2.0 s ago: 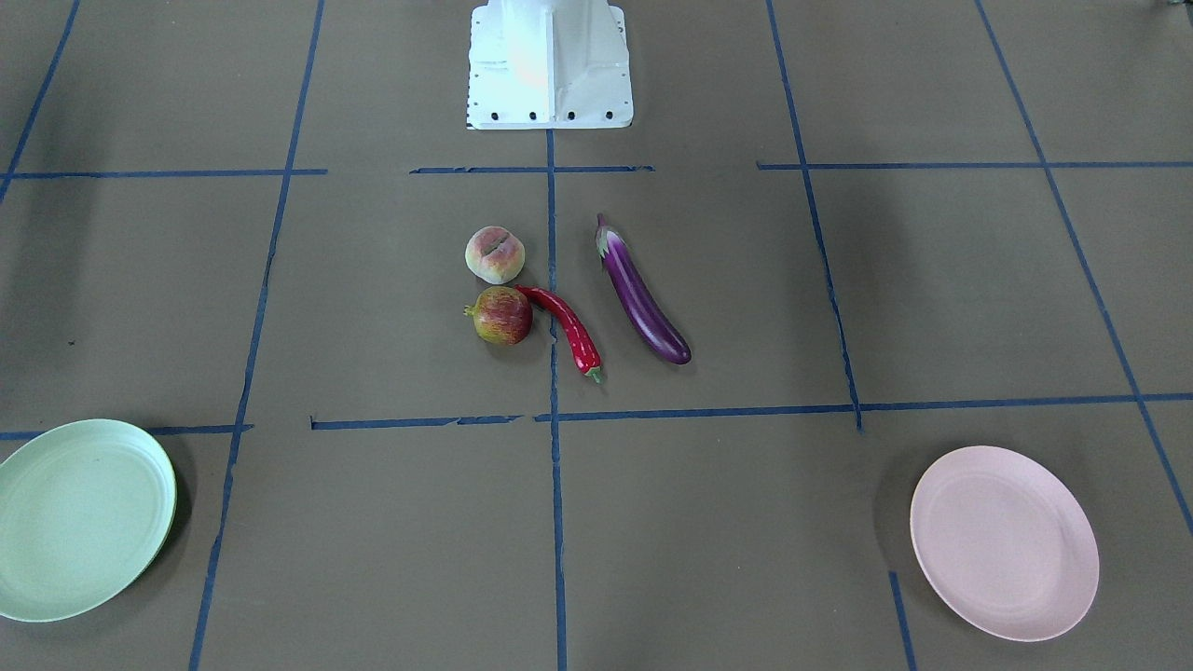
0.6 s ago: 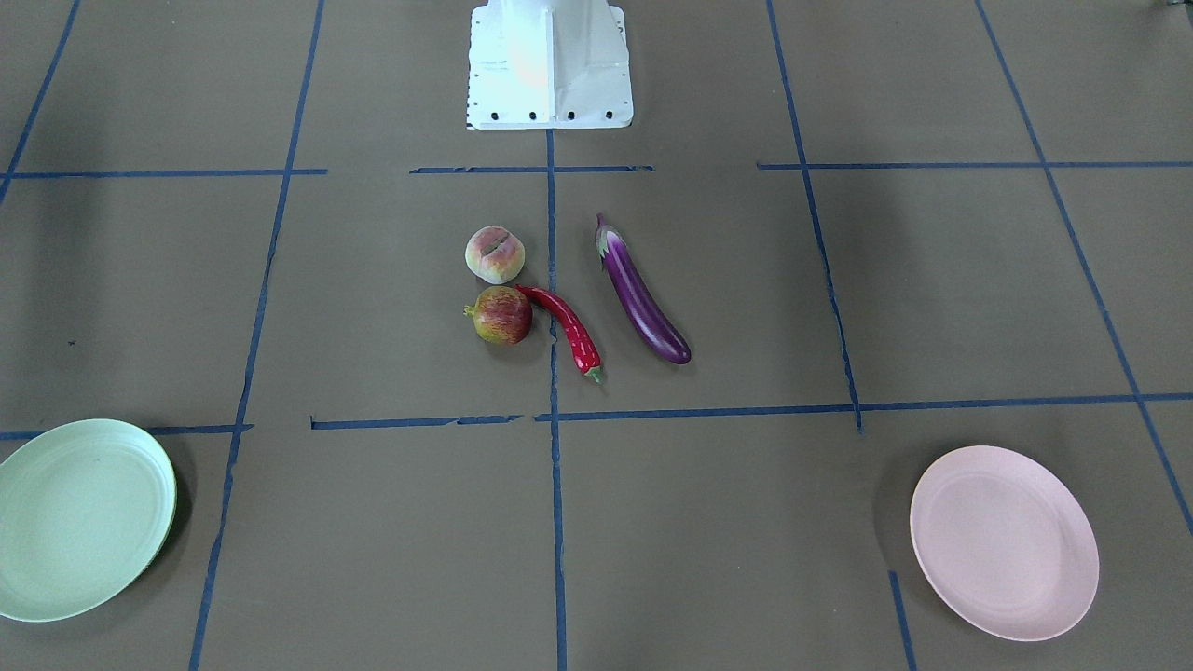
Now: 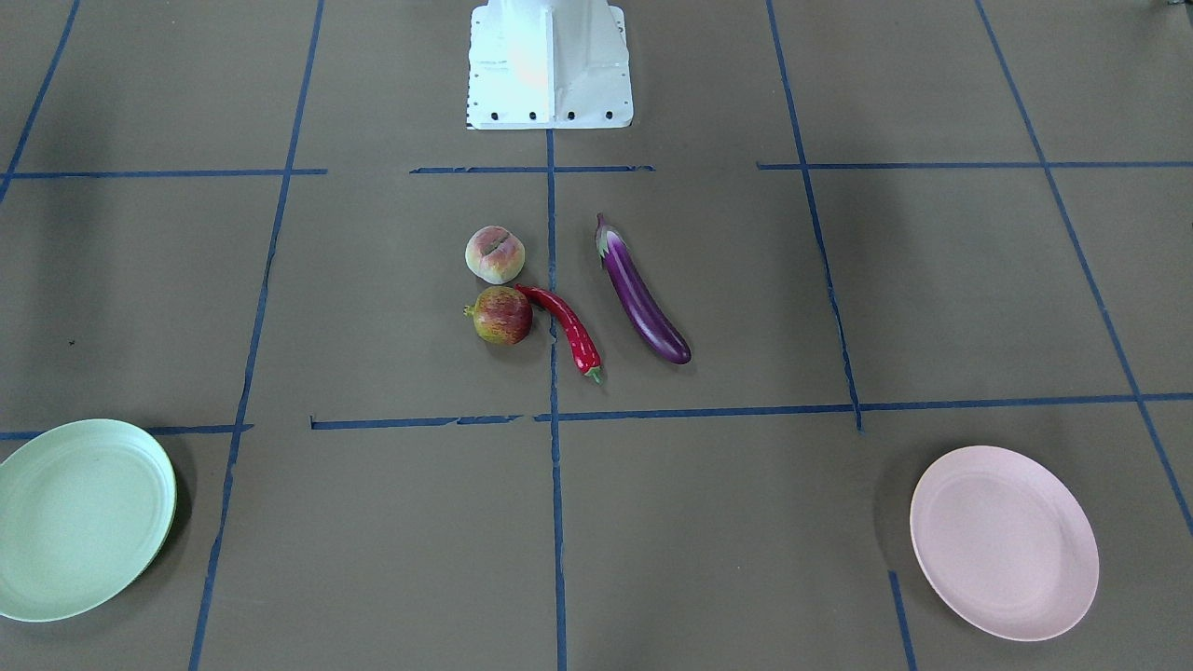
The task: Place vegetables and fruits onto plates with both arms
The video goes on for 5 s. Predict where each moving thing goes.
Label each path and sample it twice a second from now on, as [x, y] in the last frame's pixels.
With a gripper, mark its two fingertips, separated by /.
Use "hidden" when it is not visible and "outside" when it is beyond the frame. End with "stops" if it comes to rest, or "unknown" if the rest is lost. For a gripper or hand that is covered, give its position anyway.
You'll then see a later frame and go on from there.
red pomegranate: [500, 315] [500, 315] [500, 315] [500, 315] [500, 315] [500, 315] [497, 319] [368, 373] [188, 446] [86, 500] [87, 528]
robot's left gripper: outside outside/[1191, 230] outside/[1191, 231] outside/[1191, 235] outside/[1188, 235] outside/[1182, 234] [1191, 265]/[1124, 250] [1078, 292]/[1015, 280] [929, 312]/[867, 307] [786, 303]/[725, 312] [702, 295]/[645, 310]
robot's right gripper: outside [88, 252]/[13, 261] [356, 247]/[284, 250] [507, 282]/[440, 273] [536, 318]/[471, 302] [531, 331]/[468, 313] [524, 331]/[474, 318] [457, 355]/[404, 342] [244, 438]/[178, 429] [71, 527]/[3, 517] [32, 538]/outside

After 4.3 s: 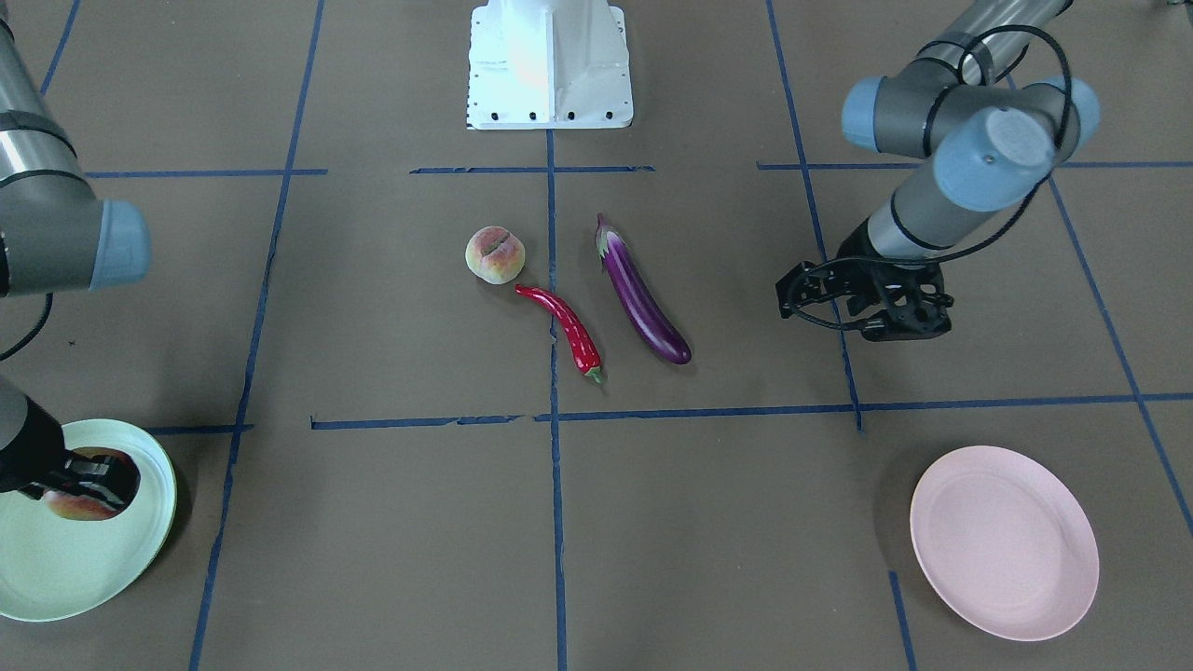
red pomegranate: [86, 488] [86, 516] [87, 544] [84, 567] [61, 559] [39, 550] [22, 544] stops
purple eggplant: [639, 295] [641, 294] [642, 293] [664, 305] [810, 392] [956, 479] [1057, 543] [1043, 553] [1029, 563] [1021, 568] [1021, 568]
robot's left gripper: [842, 311]/[780, 313] [728, 291]/[671, 305] [689, 303]/[633, 319] [671, 317]/[634, 328] [776, 402]/[746, 410] [1015, 507]/[983, 517] [1097, 573]/[1071, 585] [1117, 569]/[1058, 594] [1121, 567]/[1053, 597] [1118, 567]/[1051, 598] [1111, 569]/[1046, 602]
robot's right gripper: [118, 498]/[49, 489] [35, 537]/outside [40, 538]/outside [100, 484]/[19, 478] [298, 379]/[231, 371] [412, 298]/[351, 291] [457, 267]/[398, 261] [484, 248]/[426, 239] [523, 260]/[466, 244] [529, 278]/[476, 254] [518, 278]/[475, 257]

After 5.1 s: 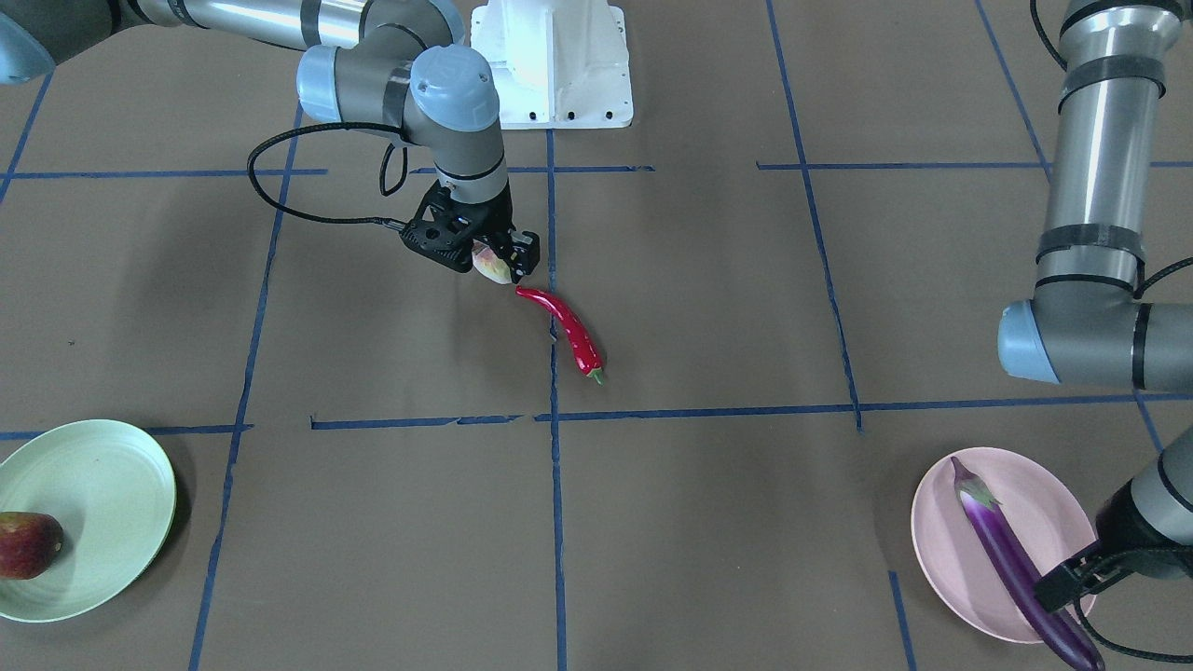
pale pink peach: [496, 255] [377, 316] [258, 376] [153, 448] [89, 506] [111, 516] [118, 521] [112, 523] stops
red chili pepper: [570, 330] [570, 330] [570, 330] [570, 330] [570, 330] [570, 330] [596, 352] [640, 391] [709, 430] [841, 469] [972, 507]
robot's left gripper: [1109, 570]/[1045, 603] [1068, 569]/[1006, 605] [845, 495]/[789, 528] [706, 415]/[650, 442] [659, 370]/[603, 397] [610, 321]/[556, 346] [598, 324]/[554, 343] [600, 358]/[583, 365] [814, 476]/[795, 484] [1051, 539]/[1029, 546] [1105, 541]/[1083, 547]
robot's right gripper: [517, 278]/[474, 257] [488, 285]/[441, 264] [324, 374]/[265, 354] [141, 492]/[73, 475] [106, 525]/[35, 509] [105, 531]/[20, 515] [96, 531]/[10, 515] [101, 525]/[16, 510] [123, 510]/[38, 499] [141, 483]/[59, 476] [140, 479]/[58, 473]

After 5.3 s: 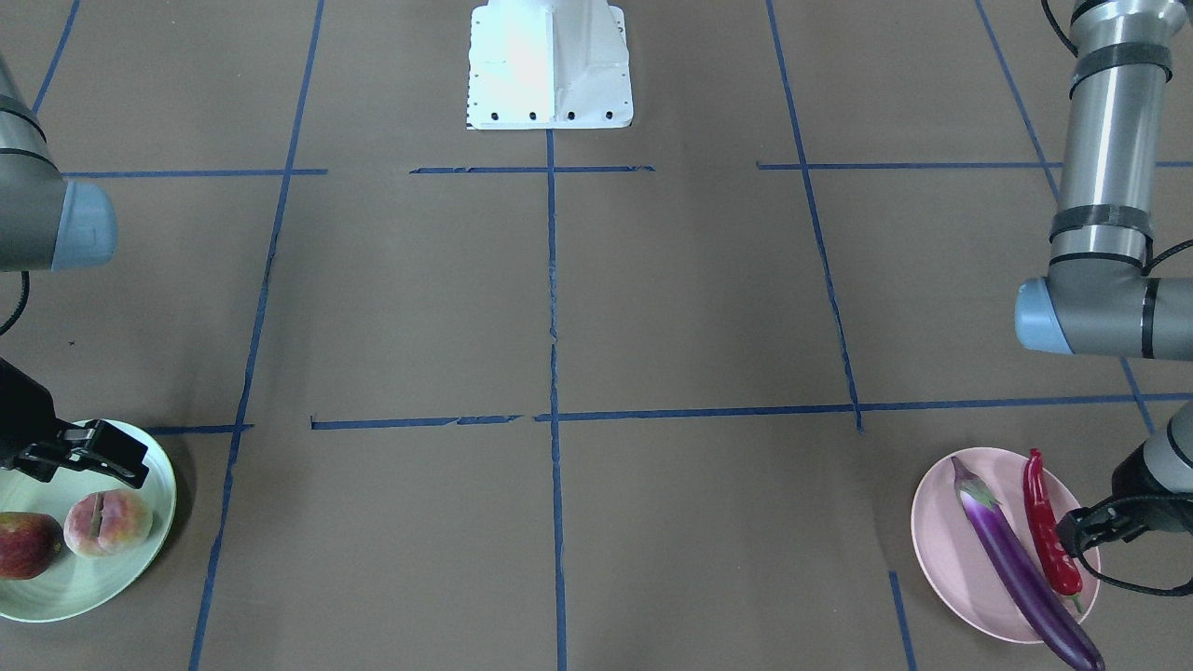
robot's left gripper: [1115, 536]/[1069, 548] [1114, 503]/[1044, 516] outside/[1184, 469] outside outside outside outside outside outside outside outside
robot's right gripper: [137, 477]/[55, 471] [18, 444]/outside outside outside outside outside outside outside outside outside outside

